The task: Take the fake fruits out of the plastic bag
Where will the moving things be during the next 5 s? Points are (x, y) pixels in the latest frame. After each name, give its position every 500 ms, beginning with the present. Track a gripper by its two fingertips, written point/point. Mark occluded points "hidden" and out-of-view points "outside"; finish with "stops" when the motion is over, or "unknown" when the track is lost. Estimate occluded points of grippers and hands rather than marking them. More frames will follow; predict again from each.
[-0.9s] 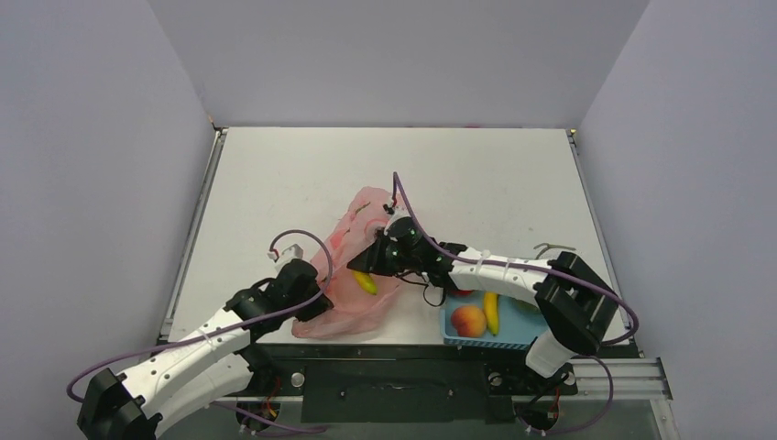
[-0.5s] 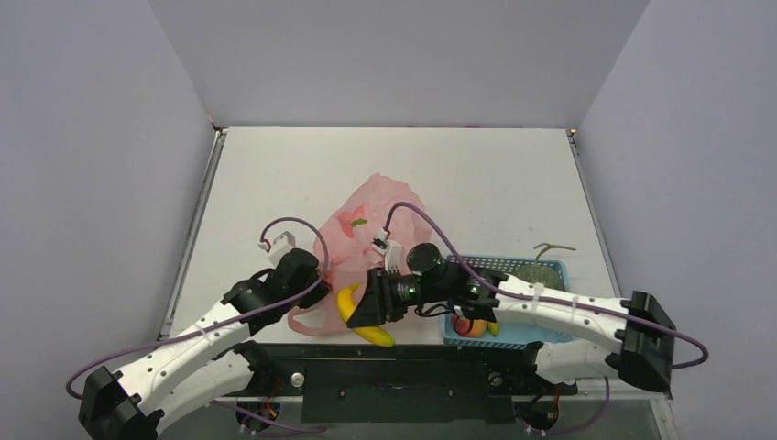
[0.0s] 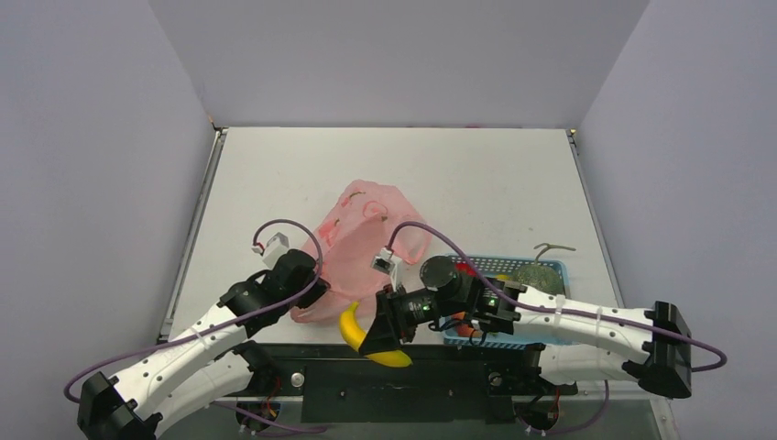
pink plastic bag: (361, 252) (331, 254) (319, 253) (326, 254) (332, 254) (342, 255) (322, 260) (322, 264) (356, 247) (353, 246) (363, 235)
yellow banana: (367, 340) (429, 303) (501, 308) (510, 308) stops
robot's left gripper: (327, 284)/(327, 284) (291, 292)/(291, 292) (290, 291)/(290, 291) (293, 290)/(293, 290) (302, 287)/(302, 287) (301, 285)/(304, 282) (280, 255)/(295, 247) (284, 230)/(306, 229) (341, 214)/(361, 220) (343, 204)/(362, 209) (286, 153)/(310, 153)
robot's right gripper: (361, 350)/(364, 346) (431, 273)/(439, 274) (486, 293)/(494, 297) (487, 293)/(503, 298) (468, 274)/(498, 279) (456, 263)/(488, 266) (468, 242)/(502, 247) (476, 239)/(512, 244) (387, 273)/(416, 263) (376, 233)/(402, 225) (389, 228)/(390, 227)

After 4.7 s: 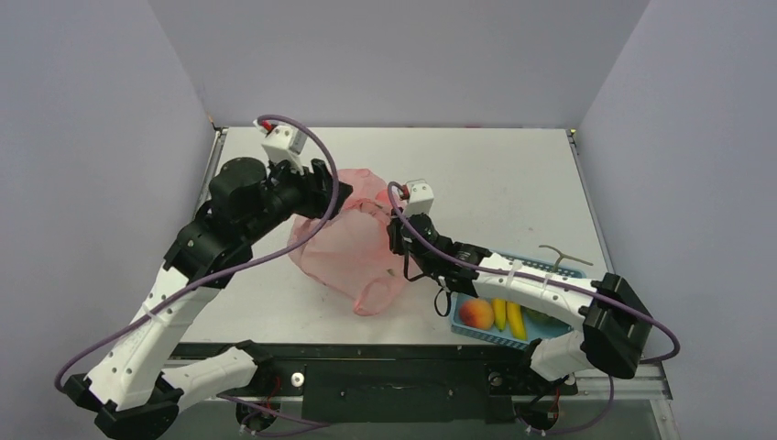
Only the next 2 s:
pink plastic bag: (352, 242) (372, 230) (392, 218) (408, 208) (408, 208)
robot's left gripper: (327, 181)/(348, 186) (242, 160)/(267, 153) (224, 211)/(241, 204) (211, 213)/(225, 210) (188, 208)/(201, 206)
robot's right gripper: (388, 227)/(391, 227) (395, 188)/(399, 187) (379, 224)/(412, 212) (506, 194)/(542, 192) (563, 194)/(595, 200)

